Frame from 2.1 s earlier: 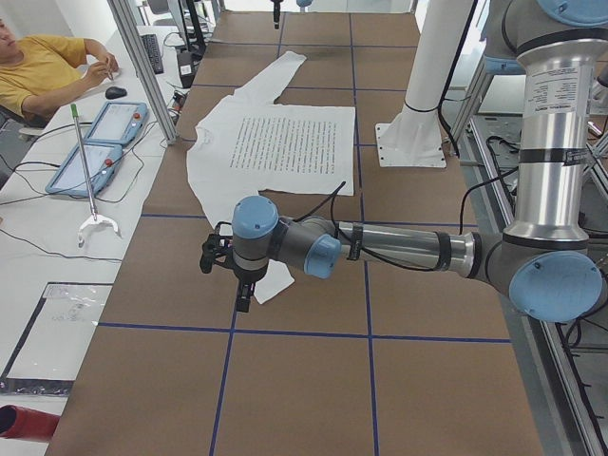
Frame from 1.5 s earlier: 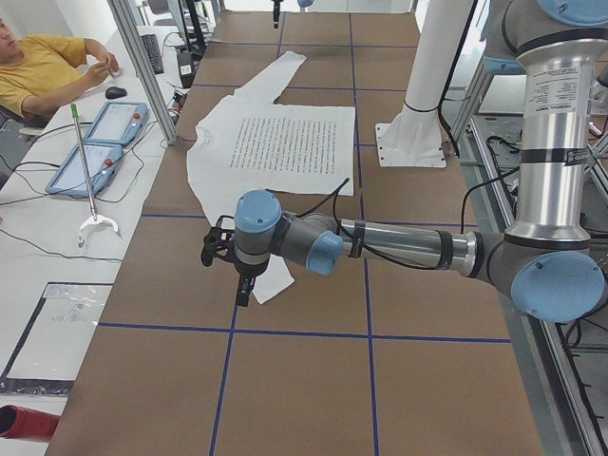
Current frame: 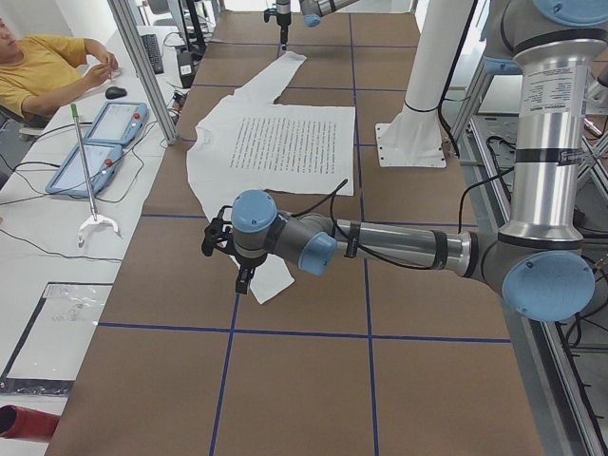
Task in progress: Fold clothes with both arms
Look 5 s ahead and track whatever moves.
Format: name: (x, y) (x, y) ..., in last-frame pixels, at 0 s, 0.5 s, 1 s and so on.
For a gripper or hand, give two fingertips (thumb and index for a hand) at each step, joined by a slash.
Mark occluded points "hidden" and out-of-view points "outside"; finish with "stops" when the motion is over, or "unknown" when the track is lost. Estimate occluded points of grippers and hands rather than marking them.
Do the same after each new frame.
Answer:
robot's right gripper: (285, 51)/(287, 43) (288, 53)/(289, 46) (289, 55)/(290, 48) (289, 56)/(290, 51) (289, 56)/(290, 54) (289, 53)/(289, 53) (275, 58)/(275, 58) (258, 83)/(258, 83) (250, 113)/(251, 113) (261, 144)/(261, 144) (266, 150)/(266, 150)

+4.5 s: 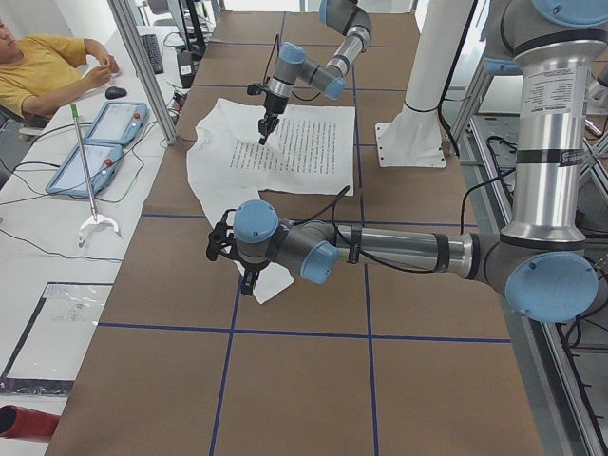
robot's left gripper: (250, 286)/(260, 255) (250, 286)/(259, 255) (254, 284)/(263, 254) (256, 287)/(264, 259) (266, 302)/(270, 278) (270, 300)/(273, 282) (272, 299)/(274, 285) (268, 303)/(270, 287) (268, 300)/(269, 294) (265, 283)/(265, 283) (248, 214)/(248, 214)
robot's right gripper: (262, 144)/(262, 144) (266, 150)/(266, 150) (261, 151)/(267, 149) (248, 133)/(259, 131) (251, 105)/(262, 104) (253, 103)/(264, 102) (254, 104)/(265, 103) (254, 105)/(265, 103) (254, 105)/(266, 103) (257, 102)/(268, 101) (262, 87)/(272, 86)

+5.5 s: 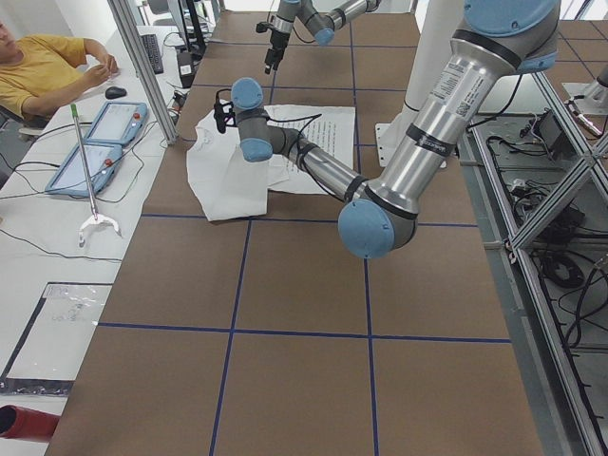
white printed long-sleeve shirt: (262, 156) (266, 150) (270, 145) stops
robot's left gripper: (252, 134)/(252, 134) (261, 91)/(261, 91) (280, 86)/(280, 86) (281, 90)/(281, 90) (283, 94)/(280, 84) (294, 111)/(290, 90) (306, 127)/(304, 104) (306, 132)/(303, 110) stops
robot's right gripper: (268, 75)/(275, 72) (272, 66)/(277, 60) (272, 63)/(277, 58) (273, 62)/(278, 57) (273, 63)/(279, 58) (292, 83)/(299, 79) (333, 106)/(341, 102) (347, 112)/(356, 107) (351, 111)/(359, 105) stops

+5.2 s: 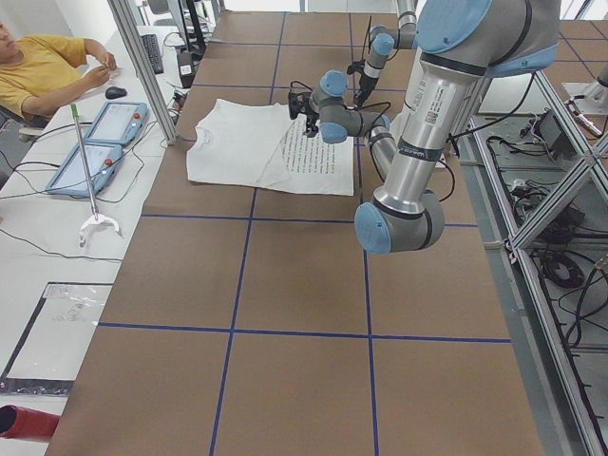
robot's left gripper: (305, 134)/(302, 112) (308, 138)/(304, 116) (308, 138)/(304, 117) (308, 139)/(304, 117) (308, 140)/(304, 118) (308, 142)/(304, 120) (308, 142)/(304, 121) (308, 144)/(304, 122) (309, 147)/(305, 126) (320, 161)/(314, 141) (333, 167)/(326, 149)

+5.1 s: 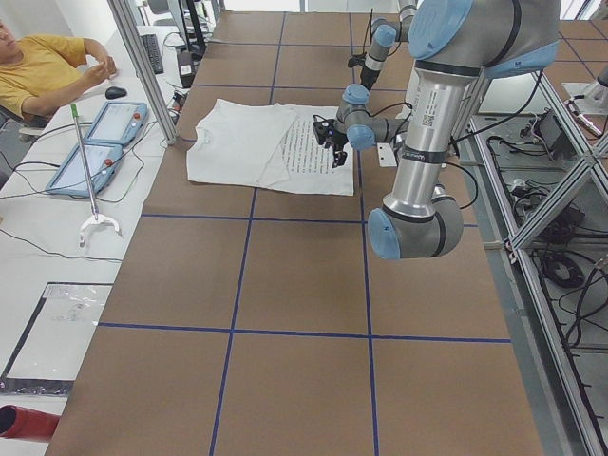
hand on the left: (105, 65)/(109, 75) (105, 65)/(110, 75) (105, 66)/(110, 76) (105, 65)/(110, 75) (105, 66)/(110, 75) (106, 67)/(111, 76) (104, 65)/(110, 74) (103, 63)/(108, 73) (103, 59)/(109, 69) (103, 56)/(109, 64) (103, 52)/(109, 60)
robot's left gripper: (334, 167)/(327, 149) (335, 167)/(328, 149) (335, 166)/(328, 148) (335, 166)/(328, 148) (335, 165)/(328, 148) (336, 165)/(328, 147) (345, 177)/(338, 159) (357, 193)/(351, 176) (357, 196)/(352, 182) (355, 197)/(351, 185) (351, 192)/(351, 192)

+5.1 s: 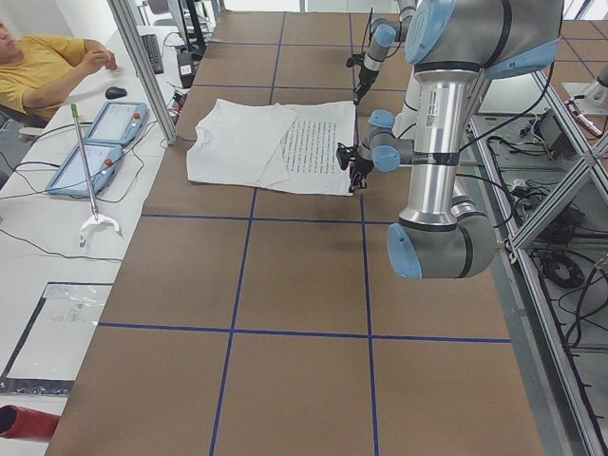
white printed long-sleeve shirt: (273, 146) (273, 145) (286, 144) (295, 142) (297, 140) (293, 139) (280, 142) (271, 142) (264, 142) (260, 142) (258, 142)
hand on the left: (103, 51)/(109, 59) (112, 58)/(119, 66) (113, 61)/(119, 70) (113, 63)/(119, 71) (113, 63)/(120, 71) (112, 63)/(119, 70) (110, 63)/(117, 70) (110, 63)/(117, 70) (111, 63)/(118, 70) (110, 60)/(116, 68) (108, 57)/(114, 65)
robot's left gripper: (351, 192)/(351, 192) (351, 182)/(351, 182) (366, 172)/(366, 172) (381, 163)/(381, 163) (381, 158)/(381, 158) (369, 137)/(369, 137) (328, 127)/(328, 127) (274, 141)/(274, 141) (247, 158)/(247, 158) (237, 174)/(237, 174) (231, 177)/(231, 177)
robot's right gripper: (356, 105)/(356, 105) (356, 105)/(357, 105) (372, 104)/(372, 104) (379, 93)/(380, 93) (379, 86)/(379, 86) (368, 78)/(368, 78) (334, 77)/(334, 77) (287, 74)/(287, 74) (253, 85)/(253, 85) (242, 94)/(242, 94) (241, 96)/(241, 96)

